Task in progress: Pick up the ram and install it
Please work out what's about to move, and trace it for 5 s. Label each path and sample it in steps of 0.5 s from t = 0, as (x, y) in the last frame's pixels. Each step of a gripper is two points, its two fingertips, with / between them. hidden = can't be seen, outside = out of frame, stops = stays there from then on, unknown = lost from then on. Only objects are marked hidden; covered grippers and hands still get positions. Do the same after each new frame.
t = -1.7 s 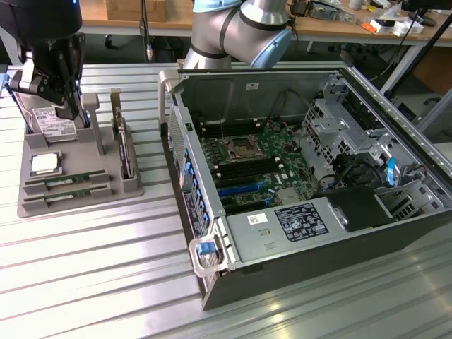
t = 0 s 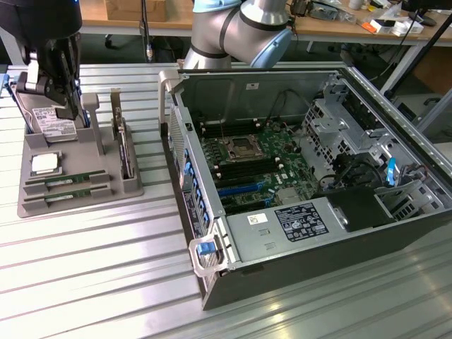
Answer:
gripper: (69, 115)/(69, 116) (69, 115)/(69, 116) (69, 116)/(69, 116) (69, 116)/(69, 116) (70, 110)/(67, 121) (71, 111)/(67, 124) (72, 114)/(68, 127) (73, 117)/(69, 130) (74, 119)/(70, 132) (74, 121)/(71, 134) (75, 122)/(71, 135)

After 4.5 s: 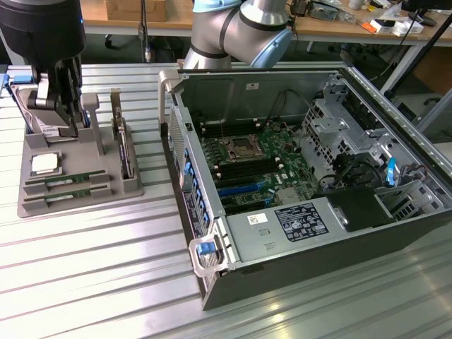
gripper: (74, 121)/(71, 134) (75, 122)/(71, 135) (75, 124)/(72, 137) (76, 125)/(72, 138) (76, 127)/(73, 140) (77, 129)/(73, 142) (77, 130)/(74, 143) (77, 131)/(74, 144) (78, 133)/(75, 146) stops

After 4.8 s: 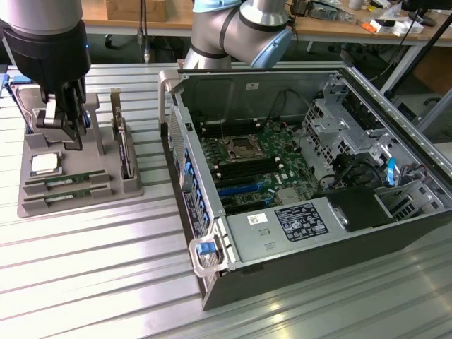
gripper: (78, 134)/(75, 147) (79, 136)/(76, 149) (79, 137)/(76, 150) (80, 138)/(76, 151) (80, 139)/(77, 152) (80, 141)/(77, 154) (81, 142)/(78, 155) (81, 143)/(78, 156) (81, 144)/(79, 157) stops

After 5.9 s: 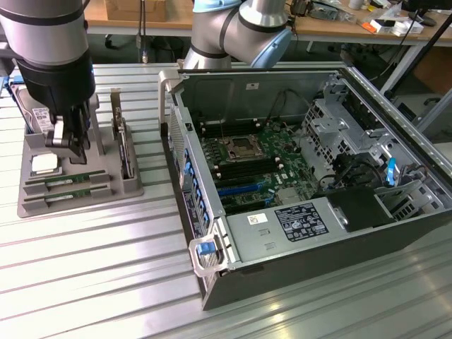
gripper: (83, 148)/(80, 161) (83, 149)/(80, 162) (83, 150)/(81, 163) (84, 152)/(81, 164) (84, 152)/(81, 165) (84, 154)/(82, 166) (85, 154)/(82, 167) stops

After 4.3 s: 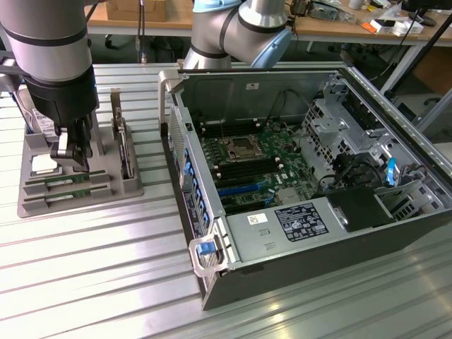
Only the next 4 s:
gripper: (85, 156)/(83, 169) (86, 157)/(83, 170) (85, 158)/(82, 170) (81, 159)/(78, 172) (80, 161)/(79, 173) (78, 163)/(80, 175) (78, 163)/(80, 176) (78, 165)/(80, 177) (77, 167)/(79, 179)

